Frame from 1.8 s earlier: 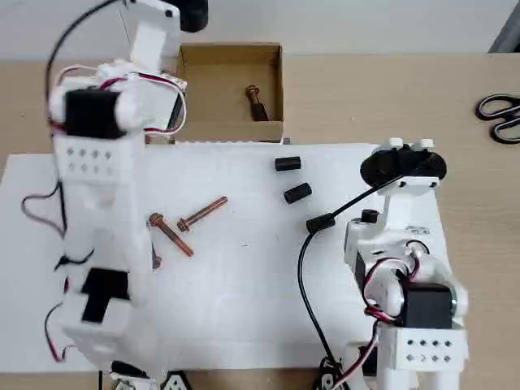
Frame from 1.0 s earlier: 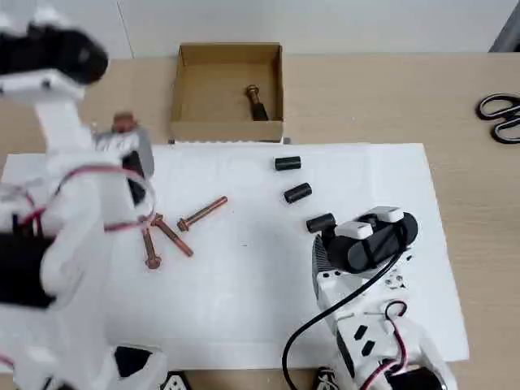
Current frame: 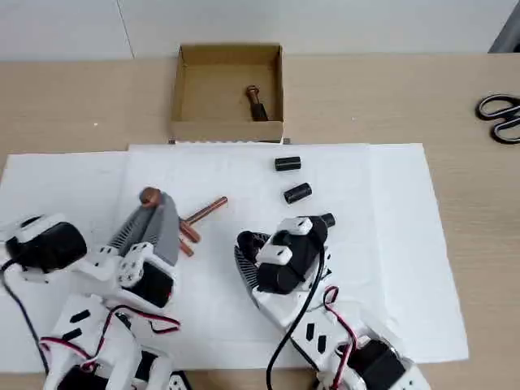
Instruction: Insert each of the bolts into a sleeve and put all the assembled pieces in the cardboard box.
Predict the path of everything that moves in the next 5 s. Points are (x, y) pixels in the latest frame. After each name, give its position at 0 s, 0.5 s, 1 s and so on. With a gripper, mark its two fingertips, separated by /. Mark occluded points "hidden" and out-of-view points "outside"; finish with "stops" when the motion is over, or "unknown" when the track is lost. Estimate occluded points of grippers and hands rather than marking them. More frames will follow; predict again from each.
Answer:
copper bolt: (172, 217) (199, 222) (211, 226) (219, 237) (229, 253) (233, 261) (234, 263) (246, 256) (273, 239) (315, 221) (317, 183)
black sleeve: (250, 245) (237, 256) (232, 260) (233, 259) (234, 259) (232, 261) (234, 263) (246, 256) (273, 240) (314, 221) (317, 184)
left gripper: (148, 203)/(167, 194) (177, 204)/(197, 198) (190, 207)/(211, 202) (198, 218)/(219, 214) (209, 235)/(231, 237) (212, 245)/(240, 255) (208, 240)/(241, 254) (192, 230)/(214, 238) (168, 219)/(177, 222) (142, 209)/(151, 210) (139, 208)/(149, 209)
right gripper: (237, 248)/(259, 236) (224, 258)/(245, 243) (219, 261)/(240, 246) (221, 261)/(240, 245) (222, 262)/(240, 246) (223, 264)/(240, 246) (223, 264)/(241, 246) (233, 256)/(252, 240) (259, 240)/(279, 227) (300, 218)/(321, 213) (304, 182)/(325, 178)

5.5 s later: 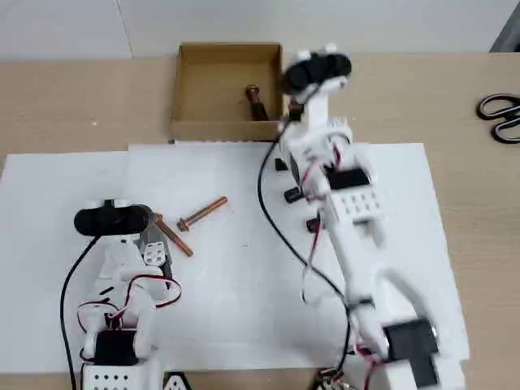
copper bolt: (297, 118) (274, 92) hidden hidden hidden hidden hidden (249, 101) stops
black sleeve: (297, 119) (273, 89) hidden hidden hidden hidden hidden (248, 104) stops
right gripper: (288, 122)/(306, 116) (259, 96)/(276, 90) (243, 99)/(261, 93) (236, 97)/(259, 89) (239, 89)/(265, 81) (250, 87)/(276, 81) (264, 91)/(290, 85) (279, 94)/(305, 89) (293, 136)/(318, 137) (313, 180)/(334, 190) (320, 207)/(339, 226)

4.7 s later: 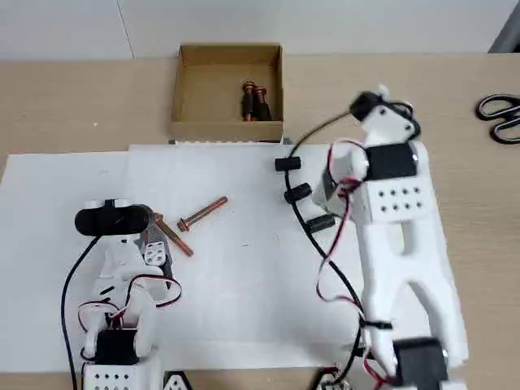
right gripper: (321, 197)/(341, 212) (320, 213)/(338, 235) (323, 209)/(340, 233) (321, 210)/(337, 233) (318, 212)/(331, 232) (316, 213)/(326, 230) (315, 210)/(325, 226) (313, 201)/(324, 216) (315, 192)/(326, 207) (317, 184)/(328, 198) (327, 189)/(339, 202)

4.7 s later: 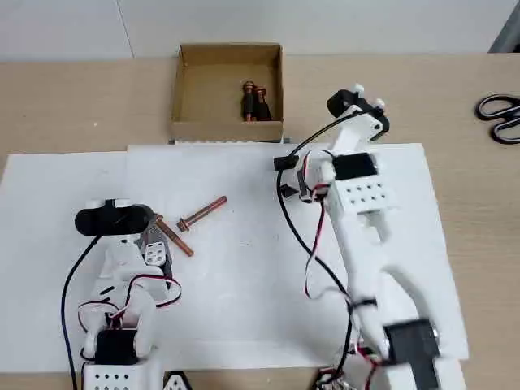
black sleeve: hidden hidden hidden (367, 227) (366, 234) (365, 238) stops
left gripper: (139, 208)/(149, 209) (129, 209)/(139, 209) (120, 209)/(130, 209) (118, 216)/(128, 216) (140, 235)/(150, 233) (147, 234)/(159, 230) (148, 227)/(175, 214) (158, 241)/(179, 231) (163, 241)/(176, 235) (163, 241)/(176, 235) (158, 234)/(171, 228)
right gripper: (318, 180)/(329, 194) (333, 194)/(346, 208) (349, 208)/(362, 221) (362, 219)/(375, 232) (360, 225)/(374, 239) (359, 230)/(373, 244) stops

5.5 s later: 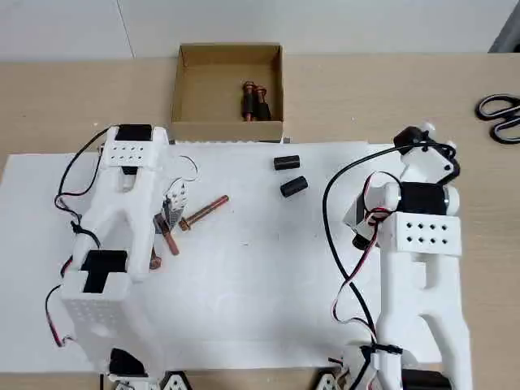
copper bolt: (165, 230) (163, 219) (170, 217) (168, 214) (161, 191) (158, 144) (160, 153) (176, 180) (193, 204) (209, 221) (217, 226)
black sleeve: (365, 238) (365, 238) (365, 238) (365, 234) (363, 228) (356, 213) (332, 238) (290, 252) (262, 253) (244, 255) (239, 259)
left gripper: (157, 231)/(170, 228) (156, 215)/(171, 217) (163, 206)/(179, 210) (163, 204)/(178, 208) (156, 181)/(171, 184) (151, 129)/(169, 132) (150, 133)/(172, 131) (156, 161)/(176, 154) (171, 186)/(192, 179) (187, 202)/(209, 196) (194, 206)/(216, 200)
right gripper: (359, 230)/(373, 244) (359, 230)/(373, 244) (359, 230)/(373, 244) (359, 226)/(373, 240) (356, 222)/(372, 234) (343, 212)/(365, 217) (318, 239)/(341, 235) (278, 257)/(300, 245) (250, 258)/(271, 243) (232, 259)/(252, 243) (226, 262)/(247, 245)

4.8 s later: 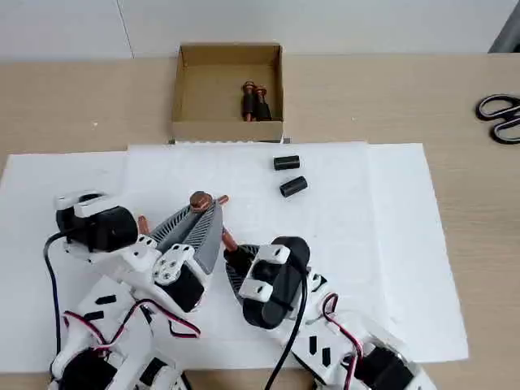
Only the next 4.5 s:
copper bolt: (218, 227) (215, 225) (220, 232) (233, 248) (242, 252) (254, 249) (282, 226) (300, 192) (269, 120) hidden
black sleeve: (239, 260) (238, 258) (240, 255) (242, 256) (245, 254) (253, 248) (281, 226) (300, 194) (270, 123) hidden
left gripper: (196, 206)/(218, 201) (191, 206)/(213, 200) (197, 214)/(219, 210) (209, 230)/(232, 228) (202, 230)/(234, 236) (183, 224)/(218, 236) (145, 215)/(155, 216) (145, 209)/(155, 210) (154, 206)/(163, 207) (152, 206)/(162, 206)
right gripper: (227, 263)/(247, 246) (225, 261)/(246, 243) (227, 258)/(248, 240) (230, 258)/(247, 237) (232, 256)/(249, 235) (240, 251)/(257, 231) (268, 230)/(288, 215) (285, 197)/(308, 189) (259, 129)/(279, 120) (240, 96)/(257, 87)

